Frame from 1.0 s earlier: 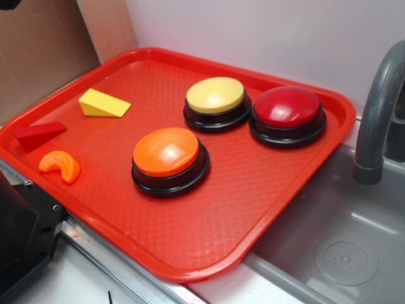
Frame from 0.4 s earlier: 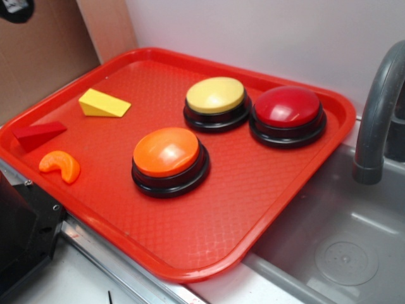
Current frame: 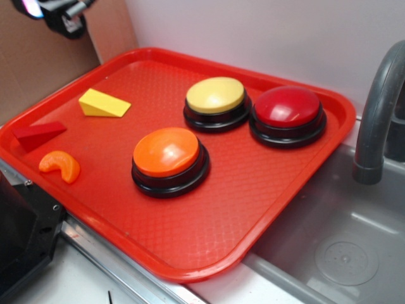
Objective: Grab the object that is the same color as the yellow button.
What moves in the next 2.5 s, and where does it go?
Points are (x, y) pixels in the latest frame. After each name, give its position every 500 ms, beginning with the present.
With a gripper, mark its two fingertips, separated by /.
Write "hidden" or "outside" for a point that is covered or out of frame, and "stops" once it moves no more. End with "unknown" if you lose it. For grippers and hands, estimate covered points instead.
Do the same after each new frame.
yellow wedge block: (103, 104) (103, 104) (103, 104) (104, 104) (103, 106) (91, 66)
black robot gripper: (76, 37)/(37, 18) (111, 74)/(90, 52) (102, 103)/(98, 76) (96, 125)/(101, 95) (95, 130)/(97, 105) (104, 86)/(81, 66)

